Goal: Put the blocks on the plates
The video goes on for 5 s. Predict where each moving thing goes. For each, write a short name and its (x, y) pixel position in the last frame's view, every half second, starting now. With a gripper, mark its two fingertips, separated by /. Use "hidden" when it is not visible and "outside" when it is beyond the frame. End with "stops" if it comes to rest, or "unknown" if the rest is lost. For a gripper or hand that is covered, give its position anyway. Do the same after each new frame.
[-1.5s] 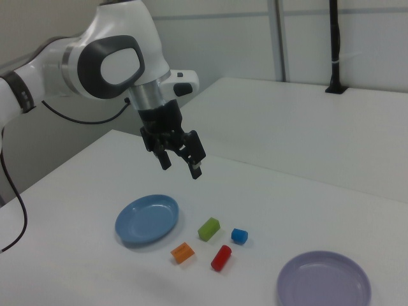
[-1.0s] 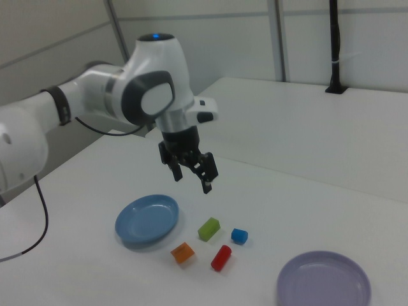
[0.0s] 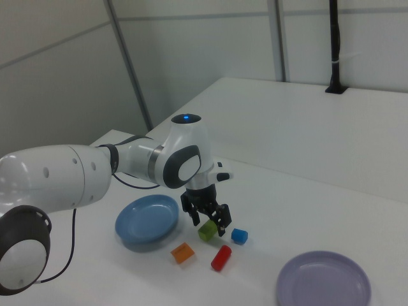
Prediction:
green rectangular block: (209, 229) (195, 220) (180, 211) (166, 205) (152, 210) (144, 212) stops
gripper: (222, 234)/(198, 225) (218, 234)/(207, 230) (208, 224)/(199, 221) (162, 206)/(155, 203) (149, 211)/(141, 209) (157, 211)/(139, 206) (184, 215)/(162, 207) (191, 233)/(165, 227) (193, 249)/(168, 239) (188, 259)/(169, 247) (188, 259)/(169, 245)

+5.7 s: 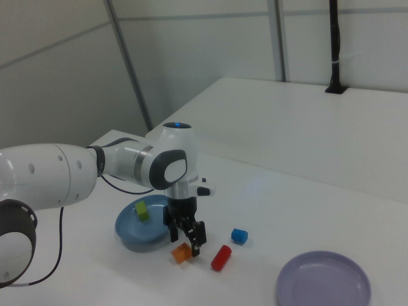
orange block: (182, 253) (182, 253) (185, 240) (176, 227) (155, 218) (154, 224) stops
blue cylinder block: (240, 236) (240, 236) (240, 236) (240, 236) (240, 236) (240, 236) (240, 236) (240, 236) (251, 238) (270, 243) (290, 248)
gripper: (196, 255)/(176, 242) (191, 258)/(179, 250) (194, 253)/(187, 249) (183, 225)/(175, 222) (161, 218)/(153, 215) (164, 218)/(146, 214) (212, 206)/(188, 200) (248, 239)/(222, 232) (254, 239)/(237, 233) (252, 238)/(241, 234) (286, 239)/(274, 234)

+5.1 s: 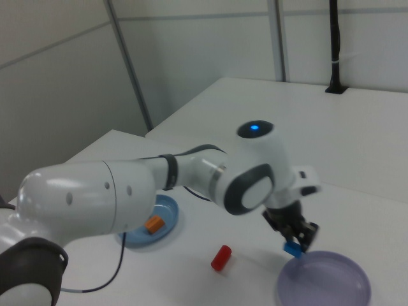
blue cylinder block: (294, 249) (307, 259) (320, 269) (330, 277) stops
red cylinder block: (221, 258) (221, 258) (221, 258) (221, 258) (221, 258) (223, 257) (225, 254) (228, 251) (244, 257) (268, 268) (291, 278)
gripper: (305, 249)/(292, 243) (341, 277)/(327, 270) (347, 274)/(327, 265) (330, 255)/(297, 240) (255, 256)/(225, 244) (232, 261)/(207, 252) (224, 265)/(212, 261) (225, 263)/(215, 260) (261, 263)/(249, 259) (303, 291)/(290, 285) (310, 289)/(285, 277)

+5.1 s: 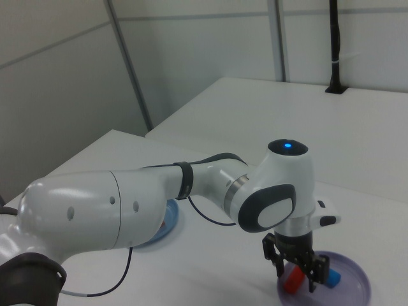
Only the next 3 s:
gripper: (311, 289)/(283, 276) (278, 237)/(249, 223) (224, 195)/(200, 183) (190, 178)/(166, 170) (176, 164)/(152, 154) (160, 179)/(134, 170) (157, 173)/(126, 165)

